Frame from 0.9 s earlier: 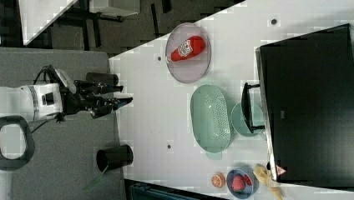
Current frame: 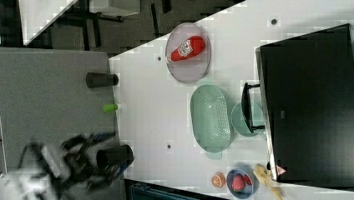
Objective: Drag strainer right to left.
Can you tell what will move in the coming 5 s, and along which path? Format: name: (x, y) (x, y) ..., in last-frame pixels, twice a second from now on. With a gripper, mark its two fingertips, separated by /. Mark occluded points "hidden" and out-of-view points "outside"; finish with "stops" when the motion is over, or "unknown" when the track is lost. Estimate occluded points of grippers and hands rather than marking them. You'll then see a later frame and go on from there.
green oval strainer: (211, 119) (211, 119) (211, 119) (211, 119) (203, 120) (194, 122) (185, 124) (175, 125) (167, 124) (158, 125) (150, 127)
black robot gripper: (116, 134)/(133, 159) (162, 120)/(174, 143) (200, 108)/(206, 130) (209, 107)/(213, 128) (202, 108)/(205, 129) (190, 110)/(193, 130) (179, 111)/(181, 132) (170, 112)/(171, 132) (162, 111)/(163, 130) (155, 111)/(156, 130) (149, 114)/(149, 132)

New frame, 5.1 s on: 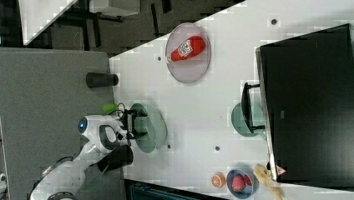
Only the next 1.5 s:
black robot gripper: (147, 115)/(148, 133) (145, 114)/(147, 132) (135, 107)/(140, 125) (115, 92)/(124, 111)

